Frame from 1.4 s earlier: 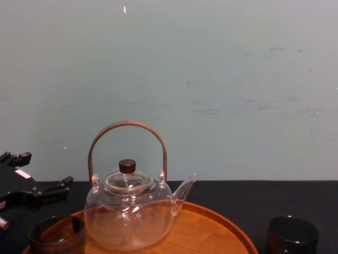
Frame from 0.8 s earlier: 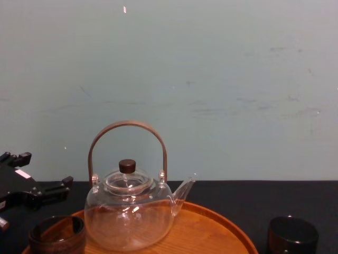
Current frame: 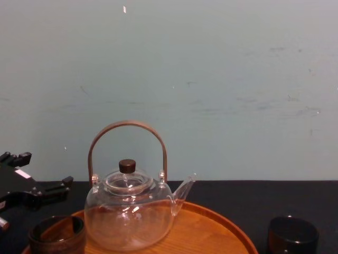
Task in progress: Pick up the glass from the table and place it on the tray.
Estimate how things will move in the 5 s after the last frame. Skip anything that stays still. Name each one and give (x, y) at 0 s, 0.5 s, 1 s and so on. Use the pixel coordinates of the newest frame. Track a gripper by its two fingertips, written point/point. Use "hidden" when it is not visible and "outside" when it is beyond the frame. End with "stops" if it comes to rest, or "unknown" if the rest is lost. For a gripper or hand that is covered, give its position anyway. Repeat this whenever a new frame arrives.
dark tinted glass: hidden hidden hidden hidden hidden (315, 253) (302, 252) (263, 238) (233, 240) (216, 249) (200, 253)
right gripper: outside outside outside outside outside (326, 240)/(307, 253) (313, 221)/(294, 253) (271, 206)/(250, 244) (240, 207)/(220, 246) (224, 217)/(206, 251) (208, 226)/(192, 253)

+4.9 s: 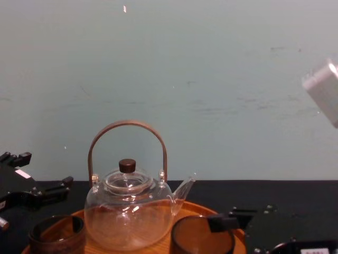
dark tinted glass: (202, 253) (193, 253) (185, 253) (185, 253) (185, 253) (184, 253) (183, 253) stops
right gripper: (210, 224)/(194, 253) (201, 232)/(186, 253) (194, 240)/(181, 253) (194, 247)/(181, 253) (194, 250)/(181, 253) (196, 251)/(184, 253) (200, 249)/(190, 253) (205, 248)/(196, 253) (232, 245)/(223, 253) (258, 242)/(248, 253) outside

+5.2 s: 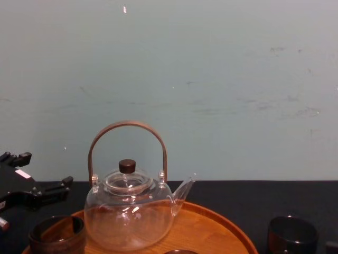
dark tinted glass: (293, 243) (293, 243) (293, 243) (293, 243) (293, 243) (293, 243) (293, 242) (293, 238) (291, 227) (271, 198) (235, 198)
right gripper: (327, 250)/(320, 253) (323, 245)/(314, 253) (314, 241)/(301, 253) (310, 233)/(290, 250) (306, 227)/(281, 247) (303, 227)/(275, 247) (301, 225)/(272, 245) (301, 221)/(273, 240) (299, 210)/(271, 228) (278, 179)/(253, 197) (242, 178)/(216, 199)

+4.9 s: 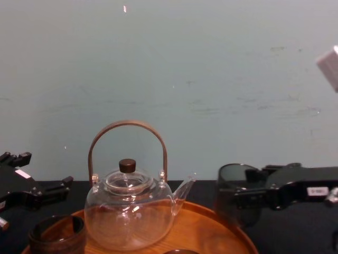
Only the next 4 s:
dark tinted glass: (239, 195) (219, 208) (215, 224) (214, 236) stops
right gripper: (247, 176)/(220, 196) (225, 189)/(201, 211) (221, 204)/(198, 226) (221, 217)/(195, 242) (221, 216)/(195, 242) (247, 201)/(222, 228) (294, 199)/(268, 225) (320, 185)/(288, 206) (336, 177)/(301, 195)

